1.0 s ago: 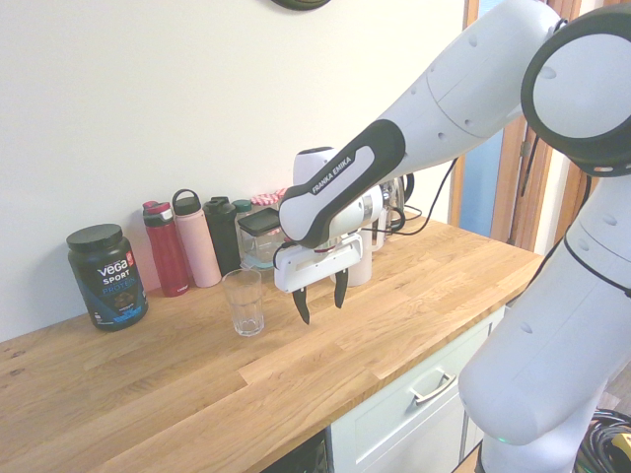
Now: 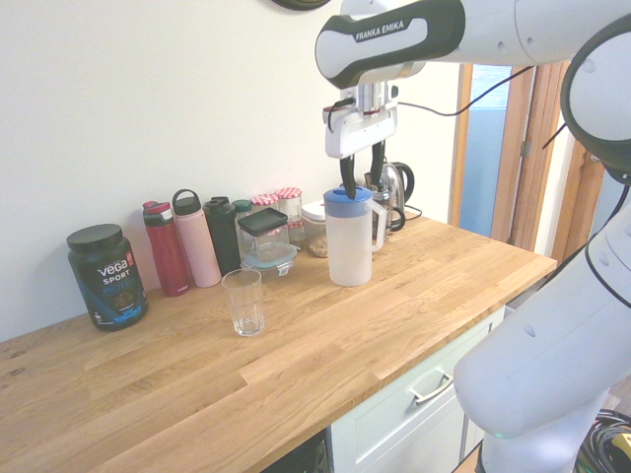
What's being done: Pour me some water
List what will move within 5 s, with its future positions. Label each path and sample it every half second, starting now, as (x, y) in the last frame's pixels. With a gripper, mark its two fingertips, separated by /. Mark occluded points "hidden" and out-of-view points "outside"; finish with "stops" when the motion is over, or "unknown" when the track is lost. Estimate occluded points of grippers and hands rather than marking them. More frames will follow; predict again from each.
translucent pitcher with blue lid: (351, 236) (351, 236) (351, 236) (351, 236) (351, 236) (346, 225) (341, 213) (320, 209) (300, 218) (291, 233) (298, 247)
white robot gripper with black fingers: (352, 199)/(376, 185) (360, 211)/(382, 198) (368, 224)/(387, 210) (366, 230)/(385, 218) (372, 228)/(378, 224) (368, 212)/(373, 208) (363, 196)/(369, 193) (343, 188)/(348, 185) (321, 192)/(326, 189) (310, 204)/(314, 201) (310, 217)/(314, 214)

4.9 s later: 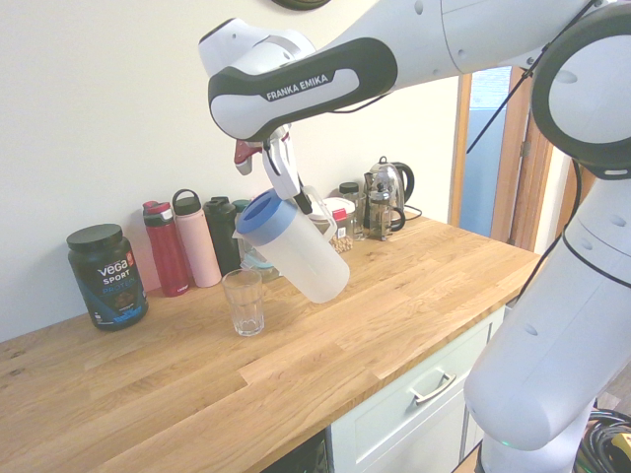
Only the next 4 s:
translucent pitcher with blue lid: (294, 244) (309, 255) (312, 258) (310, 260) (311, 248) (316, 224) (346, 222) (360, 228) (369, 235)
white robot gripper with black fingers: (308, 214)/(312, 211) (317, 224)/(321, 221) (315, 230)/(319, 227) (312, 233)/(316, 230) (316, 220)/(319, 217) (327, 196)/(331, 193) (367, 202)/(372, 199) (384, 212)/(390, 208) (391, 222)/(398, 219)

